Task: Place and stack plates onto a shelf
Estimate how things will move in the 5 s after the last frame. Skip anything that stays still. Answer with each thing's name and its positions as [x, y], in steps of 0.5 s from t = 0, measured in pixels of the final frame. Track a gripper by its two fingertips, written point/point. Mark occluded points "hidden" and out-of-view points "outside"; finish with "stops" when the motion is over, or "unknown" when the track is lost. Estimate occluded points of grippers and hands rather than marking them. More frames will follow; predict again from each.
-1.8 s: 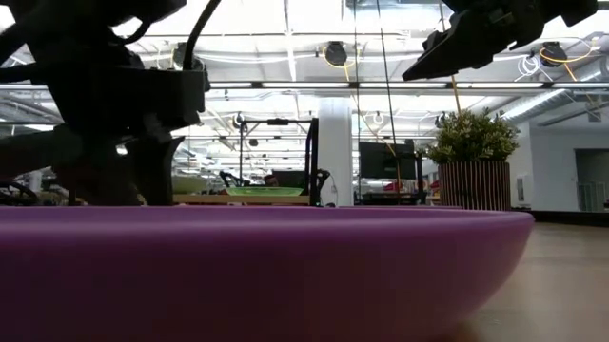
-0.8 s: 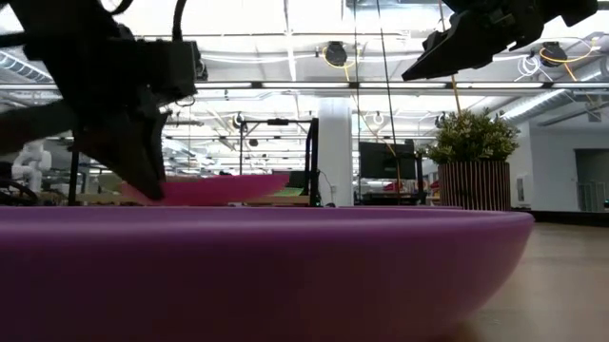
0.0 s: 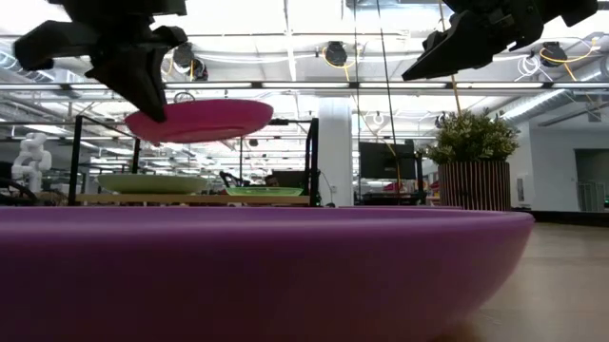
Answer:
pink plate: [199, 121] [206, 115] [179, 130] [164, 139] [157, 152] [155, 161] [155, 165] [156, 168] [154, 175] stops
robot's left gripper: [166, 120]/[165, 121] [183, 117]/[182, 117] [178, 131]/[178, 131] [173, 139]/[173, 139] [172, 150]/[172, 150] [171, 159]/[172, 159] [174, 158]/[175, 159] [175, 159]/[178, 162] [174, 157]/[181, 162] [179, 150]/[185, 154] [119, 120]/[109, 119]

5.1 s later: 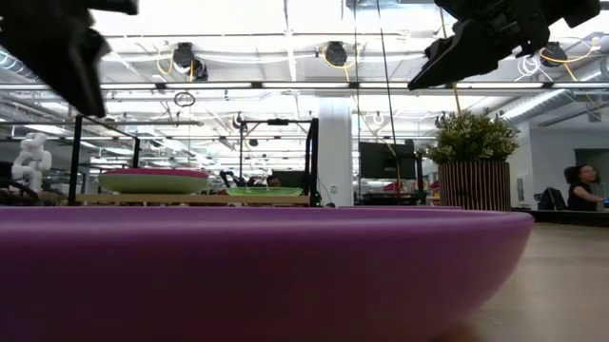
translucent green plate: hidden hidden hidden hidden hidden [112, 163] [171, 134] [217, 115] [249, 121] [263, 138] [267, 162]
robot's left gripper: [104, 117]/[91, 115] [47, 179]/[22, 184] [35, 207]/[24, 212] [29, 226]/[18, 232] [31, 227]/[30, 228] [75, 163]/[75, 163] [165, 102]/[165, 102] [209, 104]/[209, 104] [245, 110]/[245, 110] [255, 132]/[255, 132] [257, 167]/[257, 167]
robot's right gripper: [418, 82]/[409, 85] [418, 82]/[409, 84] [418, 82]/[409, 84] [418, 82]/[409, 84] [418, 82]/[409, 85] [417, 98]/[408, 99] [433, 136]/[422, 134] [439, 160]/[428, 155] stops

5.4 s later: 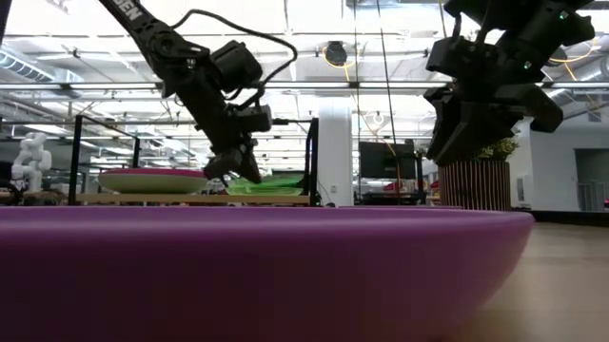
purple plate: [402, 219] [402, 219] [402, 219] [402, 219] [401, 206] [386, 160] [375, 141] [368, 125] [366, 126] [360, 125] [344, 117]
robot's left gripper: [259, 181]/[259, 182] [261, 175]/[260, 183] [267, 139]/[270, 147] [276, 116]/[278, 122] [280, 108]/[282, 113] [291, 95]/[292, 99] [307, 54]/[301, 55] [300, 51]/[286, 47] [306, 109]/[295, 111] [304, 97]/[301, 98] [303, 101]/[301, 102]
robot's right gripper: [439, 161]/[429, 156] [435, 161]/[426, 157] [434, 194]/[425, 186] [423, 216]/[418, 209] [418, 207]/[417, 206] [415, 160]/[415, 160] [434, 149]/[434, 149] [444, 114]/[443, 114] [447, 118]/[446, 118] [445, 118]/[441, 118] [417, 104]/[398, 97]

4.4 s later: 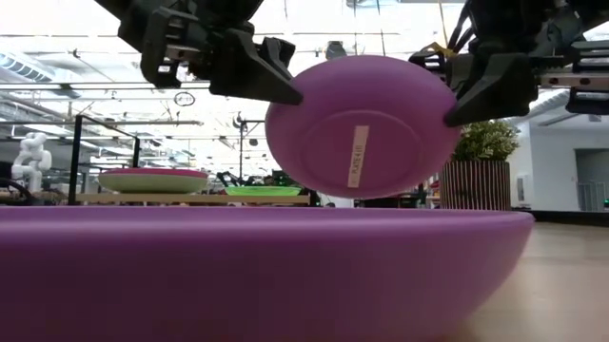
purple plate: [363, 126] [347, 118] [352, 91] [331, 56] [278, 15] [220, 49] [198, 84] [185, 113] [172, 140] [163, 154] [154, 168]
robot's left gripper: [306, 97]/[301, 97] [304, 101]/[302, 101] [308, 73]/[305, 73] [291, 41]/[288, 41] outside [210, 35]/[209, 36] [194, 64]/[194, 65] [179, 112]/[180, 113] [188, 143]/[188, 144] [176, 167]/[177, 168] [174, 170]/[175, 173]
robot's right gripper: [448, 120]/[447, 120] [422, 103]/[403, 97] [409, 105]/[389, 91] [440, 59]/[413, 46] [456, 68]/[432, 56] [447, 63]/[440, 59] stops

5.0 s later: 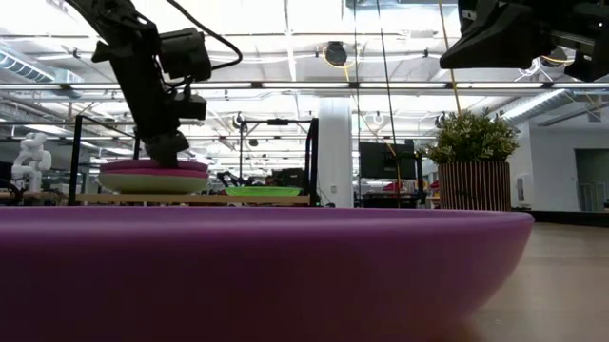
translucent orange plate: hidden hidden hidden hidden hidden hidden hidden hidden hidden [599, 225] [462, 144]
robot's left gripper: [174, 170]/[175, 173] [175, 157]/[180, 167] [172, 136]/[182, 148] [183, 144]/[186, 147] [204, 110]/[199, 104] [199, 104]/[194, 96] [200, 104]/[195, 96] [201, 114]/[197, 110] [208, 114]/[204, 110] [209, 113]/[206, 109] [209, 107]/[205, 101]
robot's right gripper: [443, 61]/[443, 61] [448, 44]/[447, 44] [431, 42]/[430, 42] [464, 8]/[463, 8] outside outside outside outside outside outside [527, 127]/[526, 127]

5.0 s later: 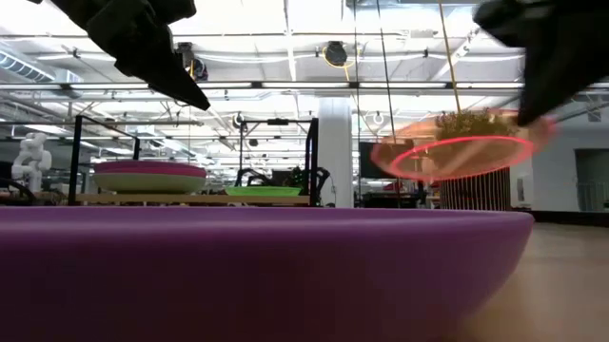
translucent orange plate: [462, 144] [356, 88] [301, 63] [263, 63] [249, 98] [253, 125] [259, 148] [261, 158] [262, 159] [260, 143] [255, 116]
robot's left gripper: [209, 107]/[205, 101] [204, 106]/[199, 99] [207, 103]/[203, 94] [208, 102]/[204, 93] [204, 102]/[199, 93] [204, 102]/[199, 93] [205, 101]/[200, 92] [205, 101]/[200, 92] [207, 99]/[201, 91] [207, 99]/[202, 91] [214, 91]/[208, 82]
robot's right gripper: [527, 127]/[526, 127] [377, 73]/[377, 73] [304, 42]/[304, 42] [261, 54]/[261, 54] [237, 77]/[237, 77] [244, 115]/[244, 115] [255, 140]/[255, 140] [255, 147]/[255, 147] [254, 147]/[254, 147] [251, 144]/[251, 144] [245, 110]/[245, 110]

